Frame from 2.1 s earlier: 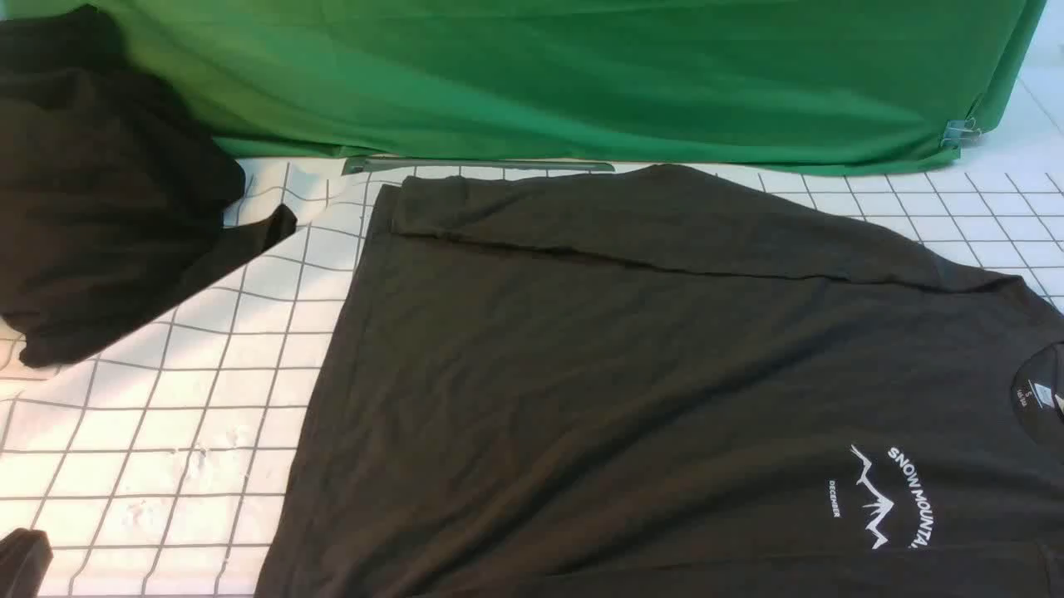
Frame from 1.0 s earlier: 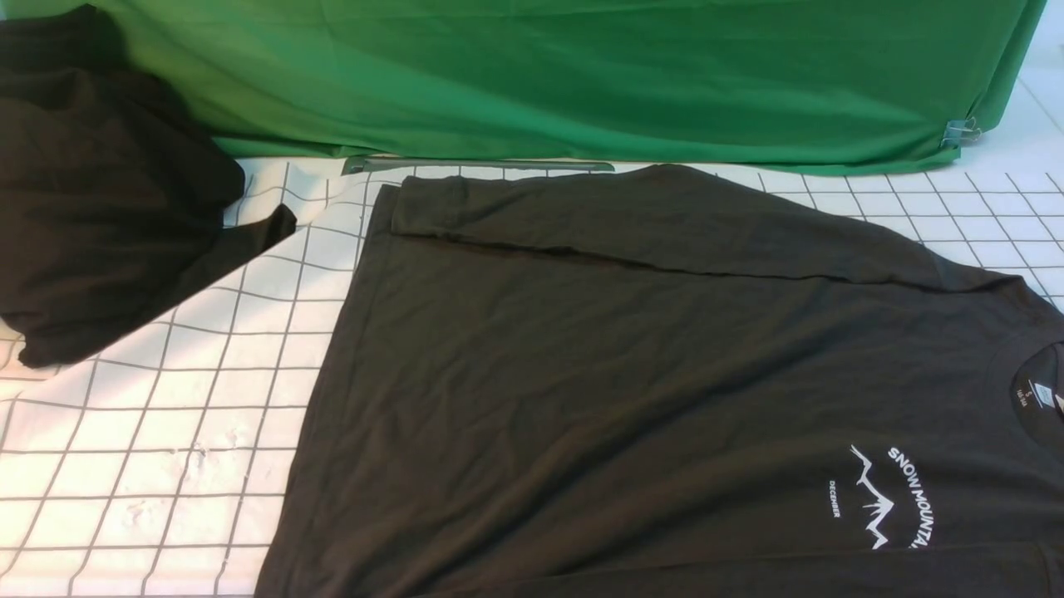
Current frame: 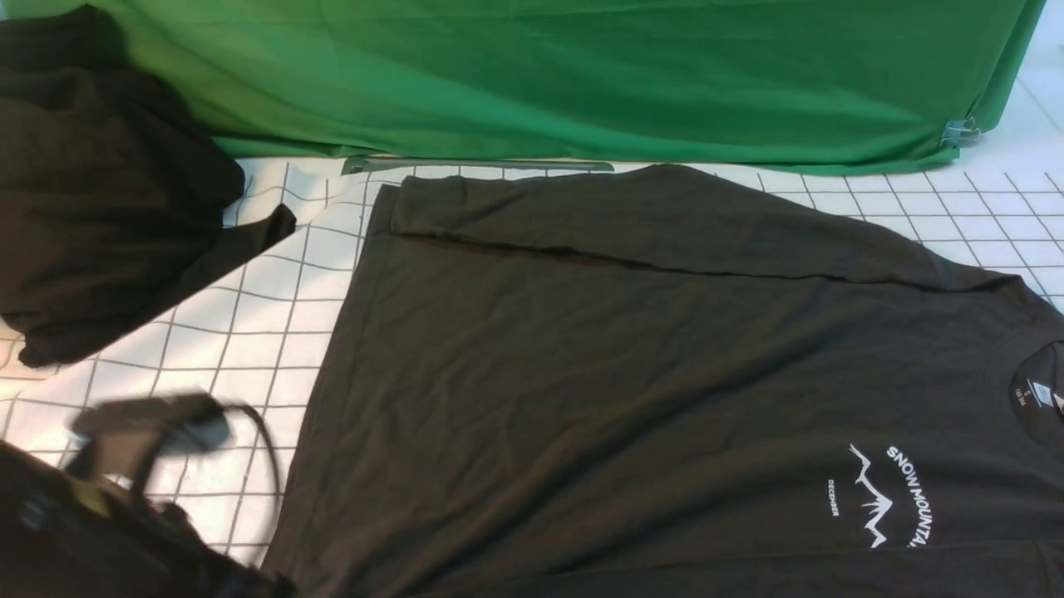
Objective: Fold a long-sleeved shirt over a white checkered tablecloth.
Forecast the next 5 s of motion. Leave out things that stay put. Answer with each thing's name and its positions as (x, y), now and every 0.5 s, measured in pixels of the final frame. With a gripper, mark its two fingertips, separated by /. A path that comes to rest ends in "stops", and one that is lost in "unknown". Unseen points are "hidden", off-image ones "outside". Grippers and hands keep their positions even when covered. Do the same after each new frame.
robot's left gripper: outside outside outside (337, 431)/(340, 433) (389, 241)/(391, 242) (381, 242)/(384, 243) (372, 256)/(375, 257) (369, 255)/(372, 256) (371, 267)/(374, 268) stops
robot's right gripper: outside (1013, 451)/(1015, 450) (1012, 433)/(1015, 433) (1012, 429)/(1015, 428) (1010, 413)/(1016, 411) (993, 491)/(1002, 487) outside outside/(780, 562) (761, 585)/(764, 581) outside outside

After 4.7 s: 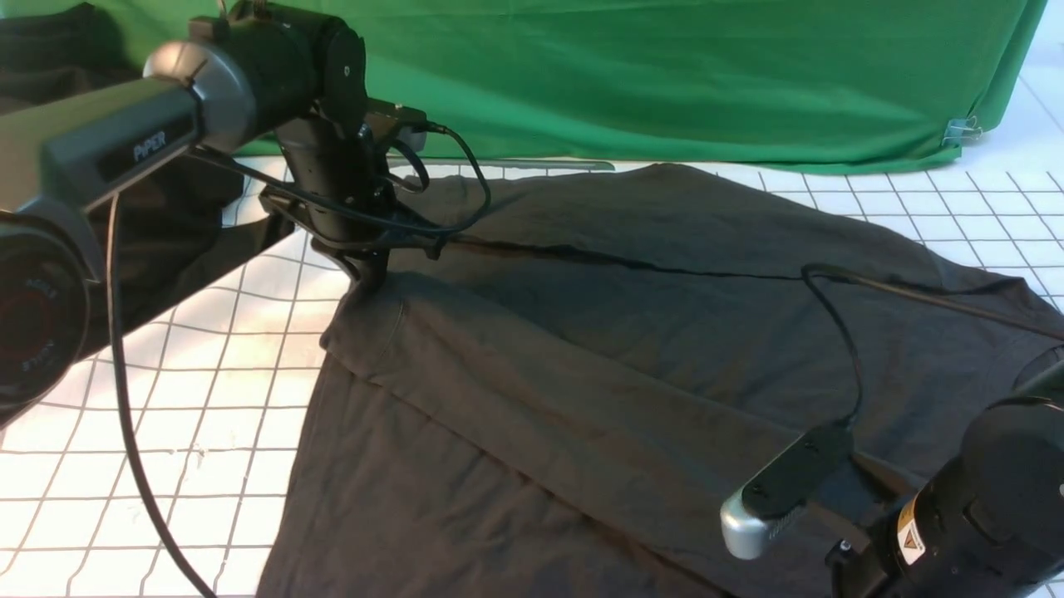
robot's left gripper: (373, 277)/(376, 278) (374, 268)/(382, 270) (367, 265)/(386, 271) (366, 267)/(382, 271) (369, 177)/(381, 177) (384, 205)/(425, 201) (396, 217)/(427, 214) (409, 183)/(411, 183) (384, 168)/(386, 168) (344, 350)/(347, 350) (308, 466)/(314, 466)
robot's right gripper: outside (766, 577)/(780, 565) outside outside (748, 567)/(749, 566) (750, 566)/(751, 564) (748, 562)/(750, 560) (755, 563)/(757, 561) (909, 399)/(914, 396) (900, 381)/(907, 378) (898, 382)/(906, 377)

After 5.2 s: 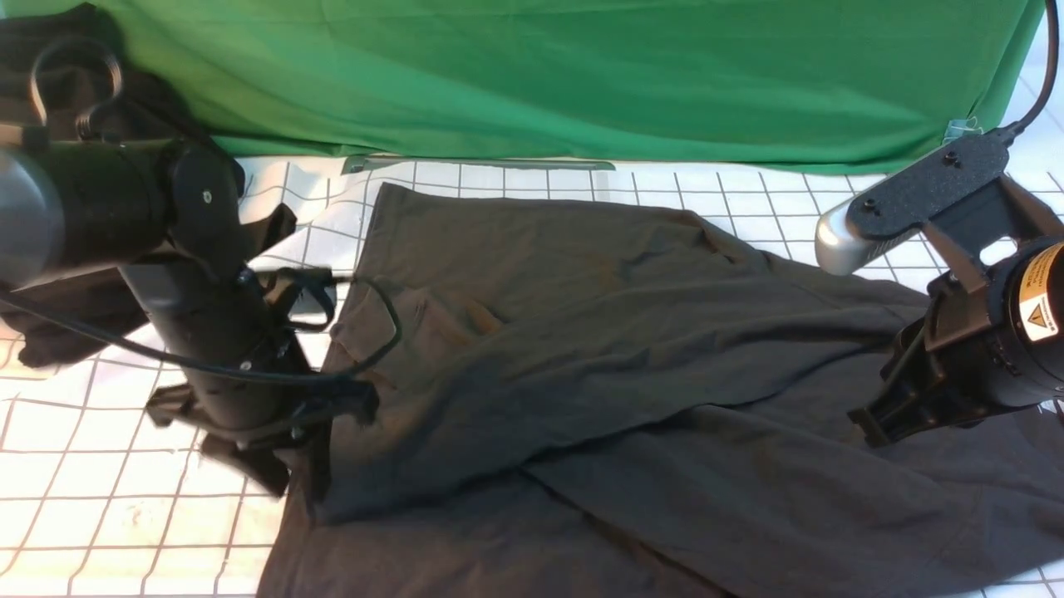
black long-sleeved shirt: (653, 420) (653, 420) (653, 420) (651, 425) (649, 429) (642, 399) (633, 361) (625, 322) (621, 329) stops
robot's left gripper: (290, 484)/(321, 484) outside outside outside outside outside (214, 257)/(217, 257) (295, 187)/(297, 187) (301, 206)/(303, 206) (293, 207)/(301, 206) (245, 161)/(305, 160)
robot's right gripper: (897, 380)/(905, 376) (896, 382)/(906, 376) (929, 429)/(939, 421) outside outside outside (895, 348)/(896, 347) (785, 257)/(788, 255) (843, 262)/(886, 241) (986, 332)/(1025, 331) (959, 348)/(1009, 346)

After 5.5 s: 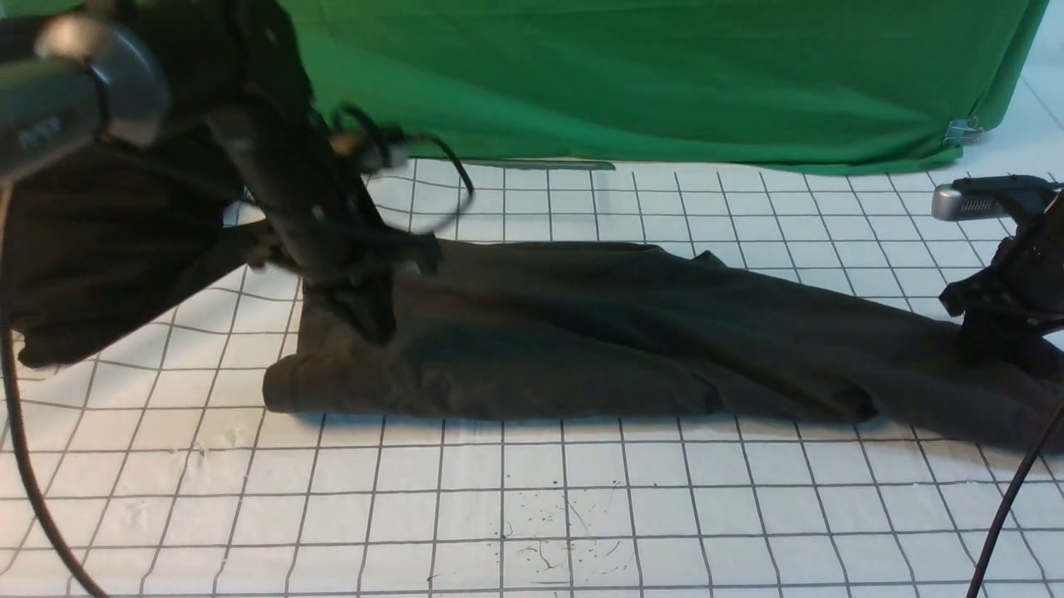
robot's left gripper: (386, 338)/(386, 338) (384, 425)/(384, 425) (387, 424)/(387, 424) (390, 421)/(390, 421) (387, 416)/(387, 416) (384, 421)/(384, 421) (412, 271)/(412, 271) (347, 230)/(348, 230) (325, 229)/(370, 223) (347, 242)/(350, 242) (331, 193)/(334, 193)
robot's right gripper: (964, 358)/(981, 356) (988, 278)/(989, 278) (984, 259)/(1053, 258) (1062, 391)/outside (1061, 417)/outside outside (970, 268)/(980, 269) (690, 240)/(724, 228) (676, 224)/(713, 209) (684, 251)/(719, 233) (670, 262)/(701, 240)

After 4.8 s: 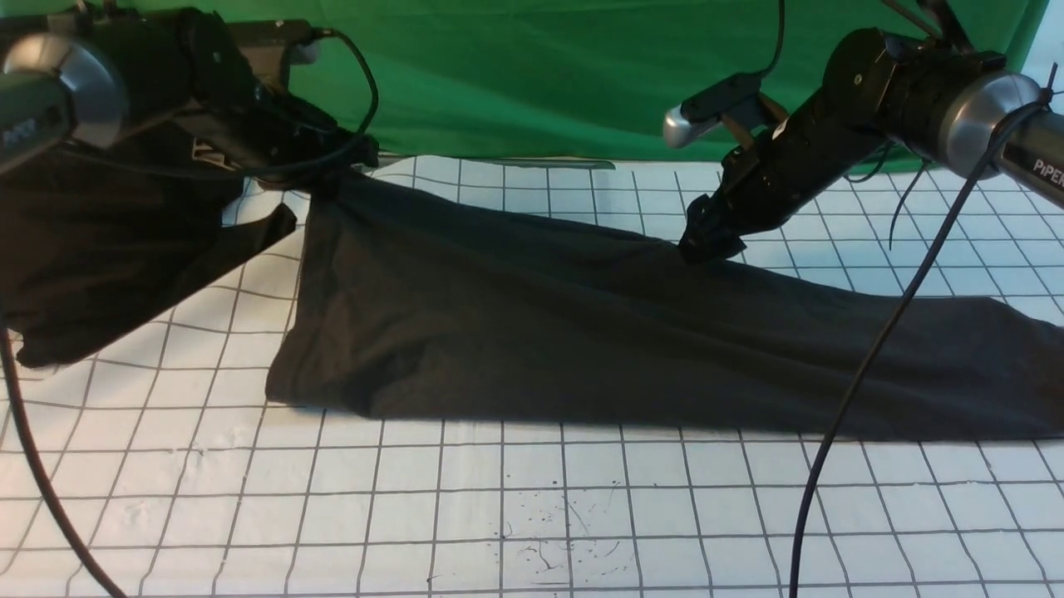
black long-sleeved shirt: (619, 326) (622, 322) (625, 319) (625, 324) (625, 329) (627, 332) (649, 336) (684, 332) (671, 323) (649, 314) (687, 310)
robot's left gripper: (329, 185)/(331, 185) (331, 194)/(334, 194) (330, 200)/(333, 200) (248, 184)/(308, 190) (381, 333)/(381, 333) (348, 393)/(348, 393) (348, 391)/(348, 391) (304, 281)/(304, 281) (311, 259)/(312, 259) (306, 279)/(307, 279) (323, 263)/(323, 263)
robot's right gripper: (685, 253)/(718, 233) (657, 259)/(666, 252) (660, 227)/(680, 213) (778, 110)/(793, 102) (1012, 318)/(1021, 318) (1000, 371)/outside (1026, 389)/(1032, 390) outside (753, 185)/(756, 185) (859, 158)/(862, 158) (1044, 138)/(1048, 138)

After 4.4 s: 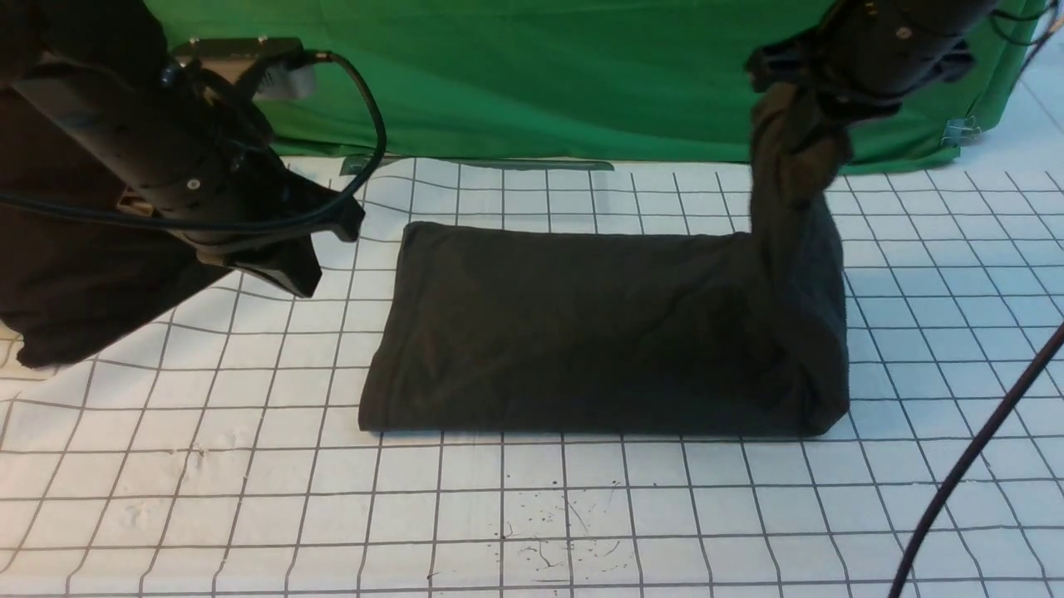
black long-sleeved shirt: (638, 316) (677, 311) (664, 315) (607, 328) (567, 336) stops
robot's left gripper: (307, 277)/(307, 277) (313, 272)/(314, 272) (327, 257)/(327, 257) (295, 250)/(295, 250) (287, 246)/(288, 246) (311, 231)/(312, 231) (461, 270)/(461, 270) (434, 356)/(434, 356) (431, 321)/(431, 321) (374, 315)/(374, 315) (64, 197)/(65, 197)
robot's right gripper: (797, 140)/(800, 139) outside (820, 106)/(823, 107) (506, 225)/(509, 225) (411, 290)/(424, 290) (513, 254)/(538, 241) (730, 289)/(730, 289) (761, 409)/(761, 409) (752, 348)/(752, 348) (811, 365)/(811, 365) outside

